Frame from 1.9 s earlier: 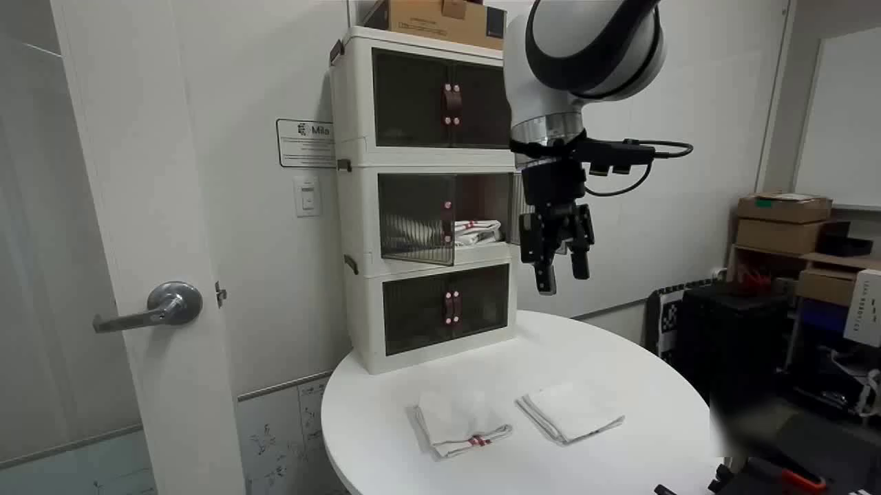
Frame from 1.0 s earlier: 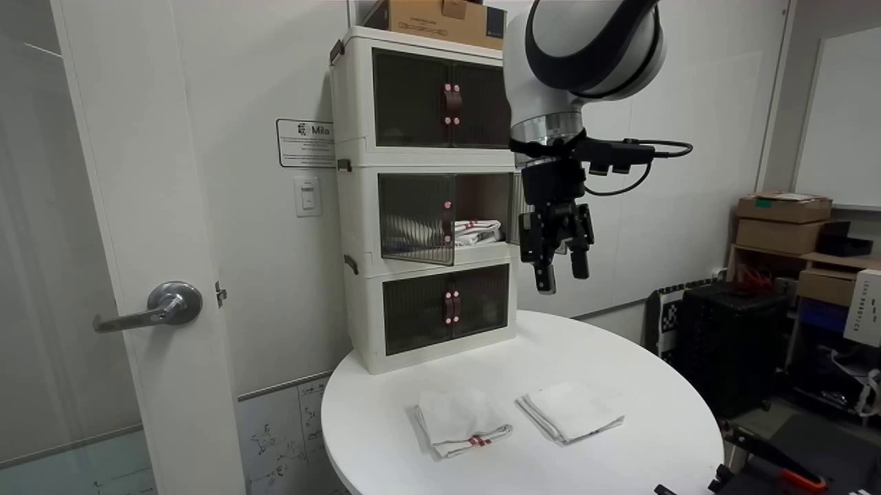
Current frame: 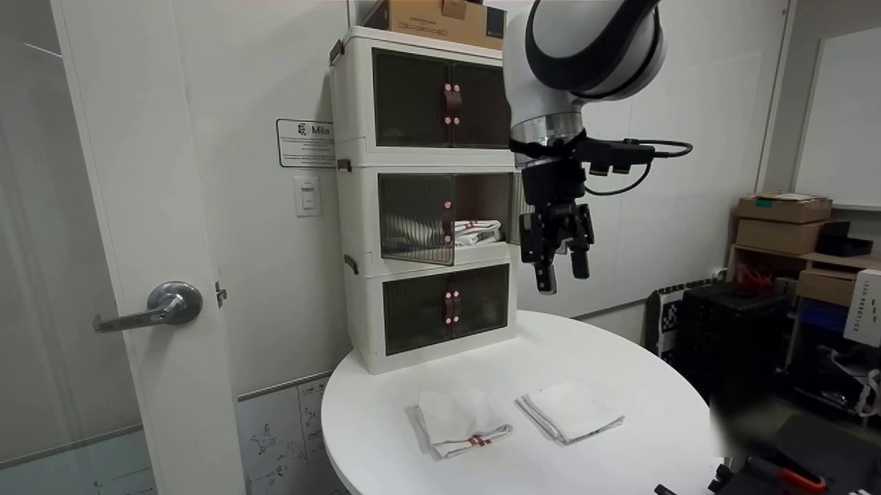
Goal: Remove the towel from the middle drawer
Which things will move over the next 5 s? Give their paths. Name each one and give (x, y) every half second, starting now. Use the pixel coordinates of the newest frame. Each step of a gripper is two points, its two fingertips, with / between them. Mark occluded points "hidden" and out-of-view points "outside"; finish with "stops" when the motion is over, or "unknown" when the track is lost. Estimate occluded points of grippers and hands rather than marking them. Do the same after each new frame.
gripper: (579, 277)/(549, 293) (565, 226)/(539, 246) (538, 204)/(516, 221) (503, 214)/(487, 233) (494, 213)/(479, 233) (498, 217)/(483, 238) (499, 202)/(485, 226) (496, 210)/(483, 233) (494, 207)/(482, 231) (482, 215)/(473, 237) (475, 226)/(472, 234)

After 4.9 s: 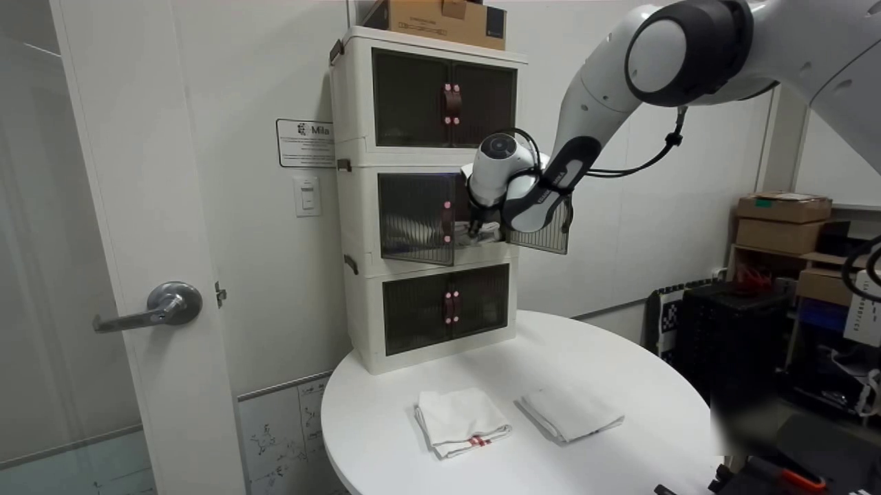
gripper: (476, 224)/(472, 236) (473, 224)/(472, 228) (475, 212)/(472, 221) (474, 216)/(472, 220) (473, 214)/(472, 216) (472, 207)/(467, 217) (474, 213)/(471, 221) (485, 215)/(477, 235) (492, 208)/(485, 231) (486, 218)/(484, 234) (484, 224)/(483, 227)

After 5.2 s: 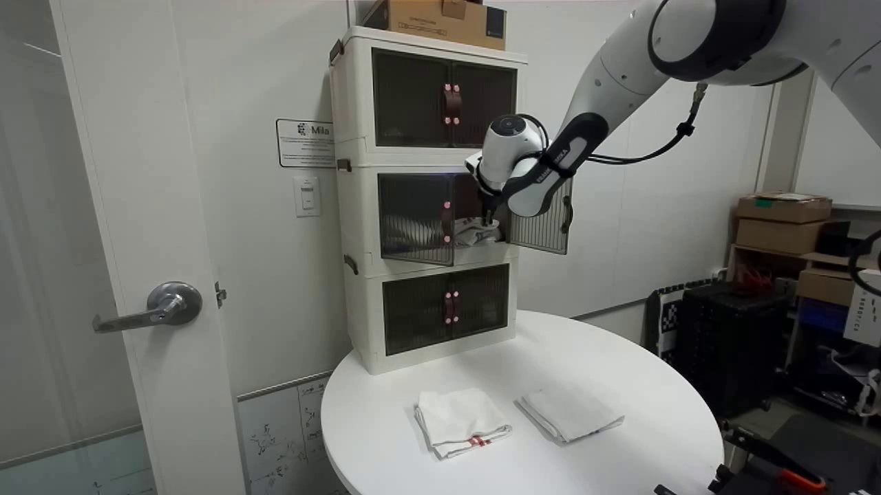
white towel with red stripes: (472, 227) (475, 217) (492, 214) (497, 225) (497, 261) (505, 284) (519, 301) (534, 317) (538, 326) (541, 335) (545, 343)
gripper: (484, 222)/(483, 224) (486, 202)/(485, 205) (505, 185)/(504, 188) (508, 196)/(508, 199) (506, 235)/(506, 237) (515, 256)/(515, 258) (529, 280)/(529, 282) (541, 291)/(542, 293) (555, 293)/(556, 295) (557, 305)/(558, 307) (556, 319)/(556, 321)

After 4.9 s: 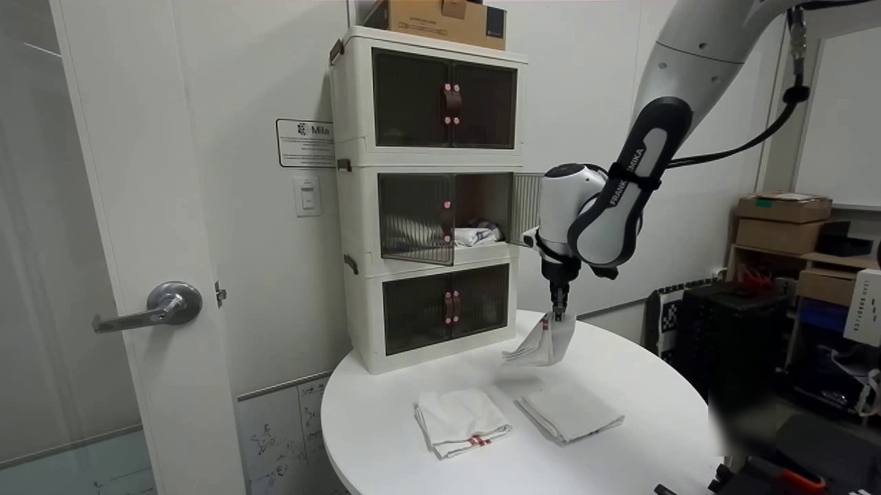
white towel with red stripes: (544, 342) (552, 348) (556, 352) (556, 359) (556, 372) (556, 380) (560, 392) (564, 400) stops
gripper: (556, 317)/(556, 319) (565, 329)/(565, 332) (569, 325)/(569, 328) (569, 329)/(569, 332) (574, 345)/(575, 350) (575, 333)/(579, 355) (578, 309)/(582, 337) (570, 301)/(567, 327) (540, 292)/(533, 315) (532, 266)/(519, 282) (537, 221)/(514, 223)

